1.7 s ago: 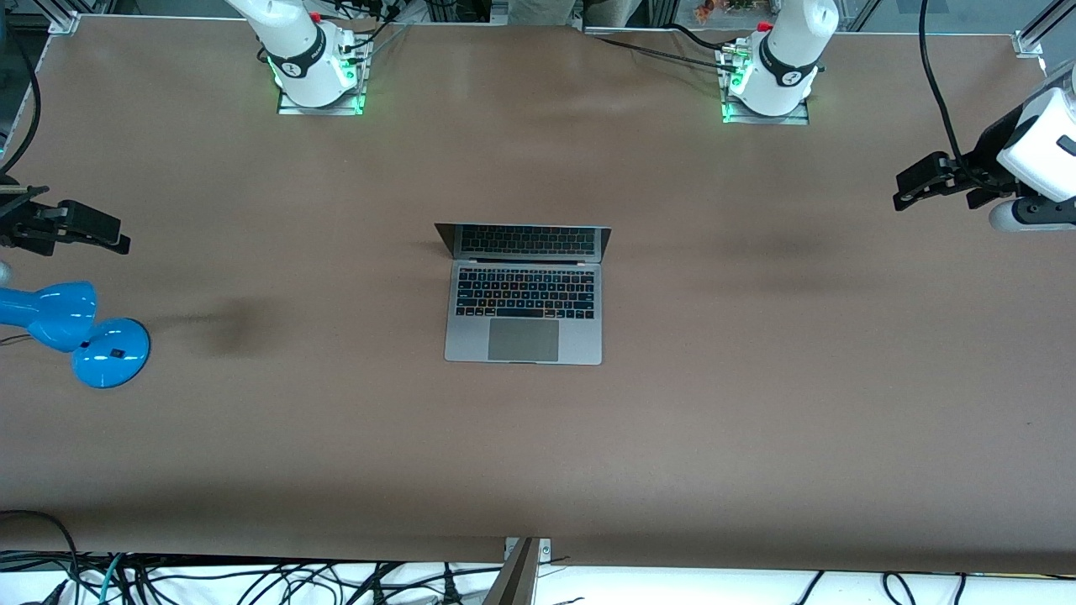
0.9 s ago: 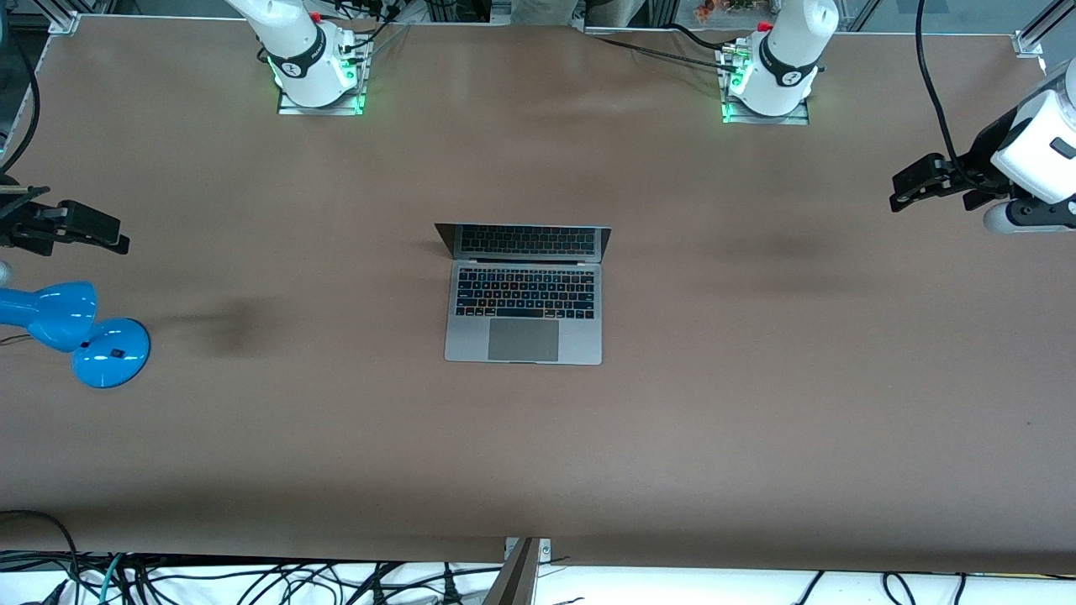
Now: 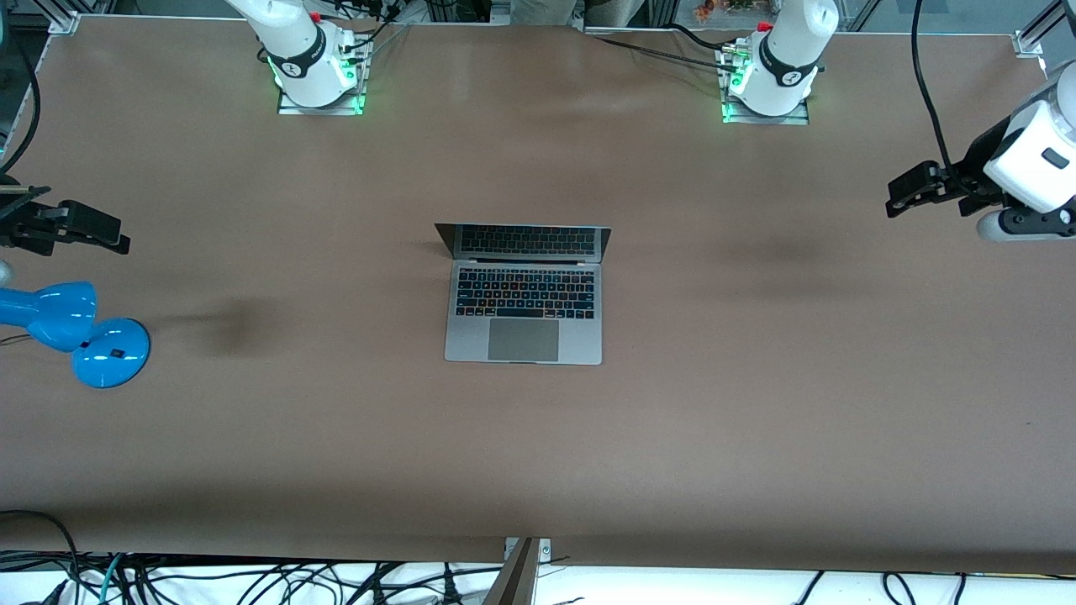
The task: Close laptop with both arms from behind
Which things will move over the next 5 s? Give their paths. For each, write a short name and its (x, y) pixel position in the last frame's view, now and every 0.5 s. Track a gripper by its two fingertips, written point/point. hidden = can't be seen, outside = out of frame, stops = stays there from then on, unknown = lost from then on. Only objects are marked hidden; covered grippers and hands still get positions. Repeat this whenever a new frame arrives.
robot's left gripper: (891, 211)/(959, 209) (866, 218)/(933, 216) (795, 205)/(860, 205) (747, 193)/(811, 191) (703, 187)/(762, 184) (652, 176)/(696, 172) (645, 170)/(646, 170) (626, 180)/(626, 180) (608, 201)/(608, 201) (593, 221)/(593, 220) (587, 233)/(588, 233)
robot's right gripper: (55, 249)/(125, 248) (56, 249)/(126, 248) (63, 250)/(134, 247) (145, 248)/(212, 237) (258, 227)/(318, 224) (361, 215)/(388, 215) (435, 209)/(437, 209) (455, 208)/(456, 208) (464, 204)/(465, 204) (471, 216)/(472, 216) (471, 236)/(471, 236)

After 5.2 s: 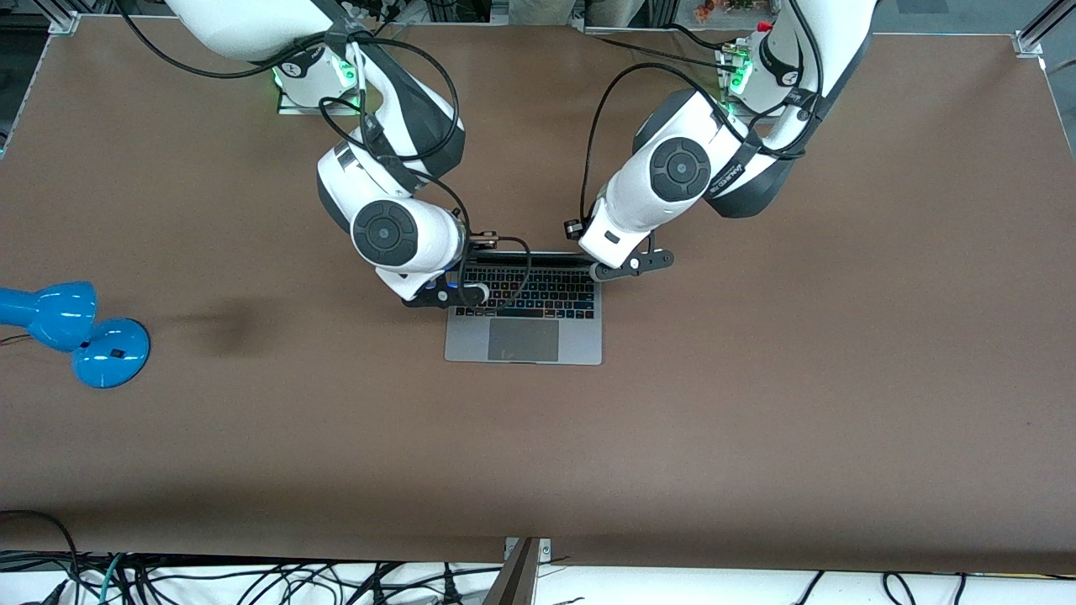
robot's left gripper: (587, 235)/(587, 235) (587, 258)/(588, 258) (593, 278)/(593, 278) (594, 298)/(594, 298) (593, 311)/(594, 311) (591, 324)/(592, 324) (588, 336)/(588, 336) (587, 341)/(588, 341) (587, 343)/(588, 343) (588, 346)/(588, 345) (597, 339)/(623, 333)
robot's right gripper: (469, 244)/(469, 244) (465, 259)/(465, 259) (465, 277)/(466, 277) (463, 299)/(464, 299) (460, 319)/(460, 319) (459, 327)/(460, 327) (459, 329)/(460, 329) (462, 333)/(462, 333) (464, 336)/(465, 336) (452, 342)/(469, 338) (409, 359)/(448, 349)

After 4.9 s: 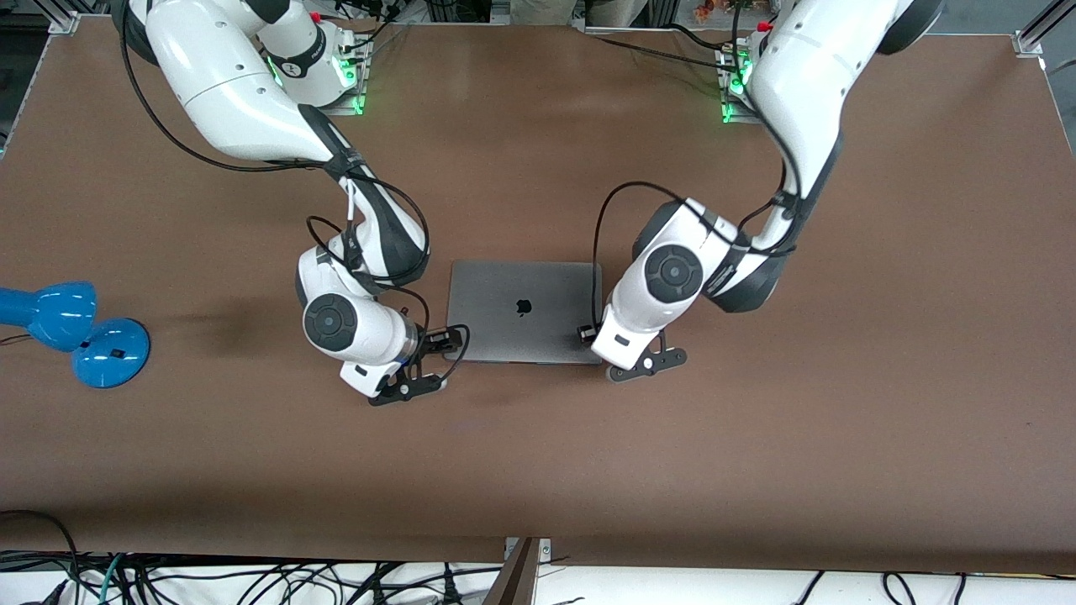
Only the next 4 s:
robot's left gripper: (595, 342)/(617, 336) (627, 287)/(678, 280) (693, 243)/(749, 238) (799, 206)/(861, 204) (840, 182)/(905, 183) (866, 173)/(934, 175) (847, 191)/(916, 194) (857, 195)/(925, 198) (857, 200)/(924, 202)
robot's right gripper: (411, 358)/(451, 348) (406, 362)/(445, 354) (417, 366)/(453, 360) (378, 362)/(418, 357) (257, 330)/(316, 328) (154, 291)/(225, 292) (80, 270)/(155, 268) (71, 258)/(141, 255) (69, 253)/(140, 251)

